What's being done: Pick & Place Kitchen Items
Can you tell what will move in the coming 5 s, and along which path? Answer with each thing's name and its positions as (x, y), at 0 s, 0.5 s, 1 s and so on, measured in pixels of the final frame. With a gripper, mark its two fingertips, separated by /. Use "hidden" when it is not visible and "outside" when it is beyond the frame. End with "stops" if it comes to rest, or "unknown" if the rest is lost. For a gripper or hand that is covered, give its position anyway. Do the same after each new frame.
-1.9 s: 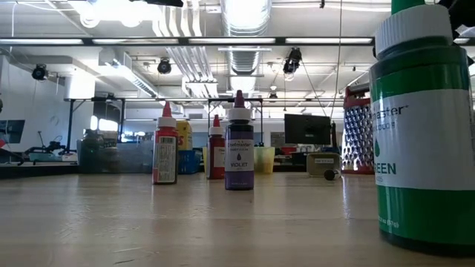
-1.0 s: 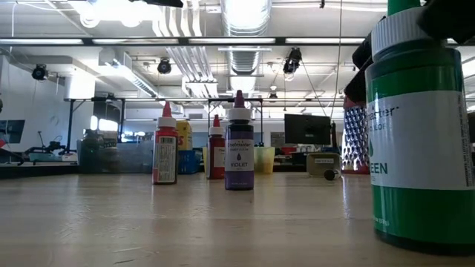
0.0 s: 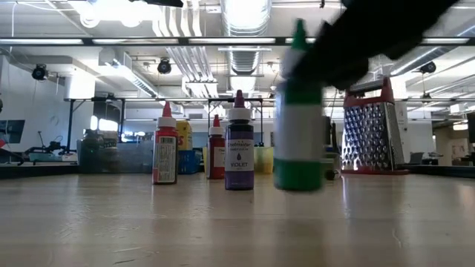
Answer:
green food coloring bottle: (298, 115) (222, 114) (146, 113) (142, 126) (139, 140) stops
robot's left gripper: (182, 5)/(183, 5) (182, 5)/(183, 5) (184, 8)/(184, 8) (185, 11)/(186, 11) stops
robot's right gripper: (292, 78)/(284, 92) (198, 30)/(202, 49) (137, 80)/(144, 94) (127, 108)/(135, 118) (129, 114)/(140, 125) (141, 95)/(153, 111) (211, 47)/(220, 58) (249, 55)/(256, 63) (258, 45)/(261, 50) (251, 45)/(252, 48) (250, 41)/(251, 46)

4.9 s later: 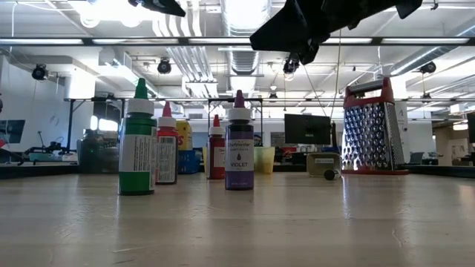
robot's right gripper: (250, 42)/(251, 46) (253, 62)/(255, 66) (288, 88)/(289, 89) (315, 93)/(318, 96) (305, 104)/(321, 116) (284, 108)/(314, 126) (280, 107)/(306, 120) (337, 63)/(339, 90) (465, 42)/(442, 67) outside outside

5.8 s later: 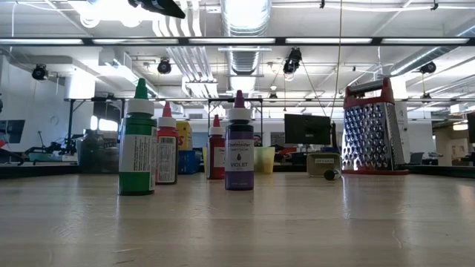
white-capped spice jar: hidden hidden hidden hidden hidden hidden hidden hidden (298, 82) (282, 100) (261, 117)
robot's right gripper: outside outside outside outside outside outside outside/(472, 100) (384, 88)/(357, 79) (306, 73)/(297, 66) (279, 90)/(276, 93) (258, 107)/(261, 113)

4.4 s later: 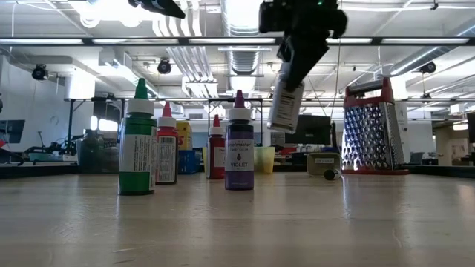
white-capped spice jar: (287, 98) (260, 111) (263, 142) (259, 147) stops
robot's right gripper: (289, 90)/(285, 93) (258, 99)/(261, 105) (256, 126)/(260, 131) (254, 135)/(257, 139) (250, 133)/(255, 139) (277, 86)/(282, 95) (329, 120)/(345, 123) (317, 132)/(336, 136) (295, 126)/(310, 131) (319, 133)/(333, 135) (323, 136)/(343, 136)

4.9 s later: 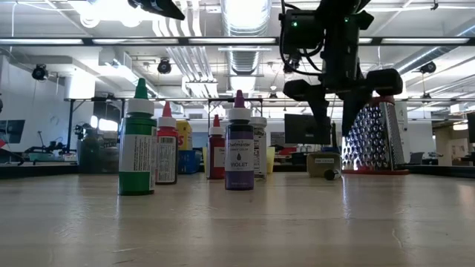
small dark dropper bottle: (332, 174) (332, 174) (332, 174) (332, 174) (332, 174) (331, 174) (330, 174) (320, 145) (307, 136) (309, 152) (311, 162)
robot's right gripper: (324, 136)/(343, 136) (326, 146)/(349, 147) (322, 164)/(350, 168) (327, 179)/(350, 182) (325, 178)/(346, 181) (329, 179)/(338, 180) (328, 178)/(336, 180) (315, 142)/(322, 146) (302, 131)/(308, 132) (303, 153)/(308, 155) (304, 160)/(308, 162)

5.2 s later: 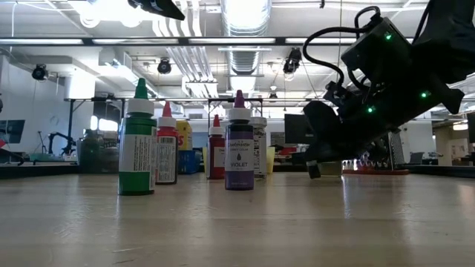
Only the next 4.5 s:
robot's right gripper: (302, 160)/(309, 162) (299, 158)/(313, 161) (296, 120)/(316, 132) (324, 127)/(335, 133) (318, 125)/(325, 129) (316, 139)/(321, 139) (310, 136)/(319, 141) (312, 152)/(321, 156) (308, 156)/(316, 158) (310, 156)/(317, 158)

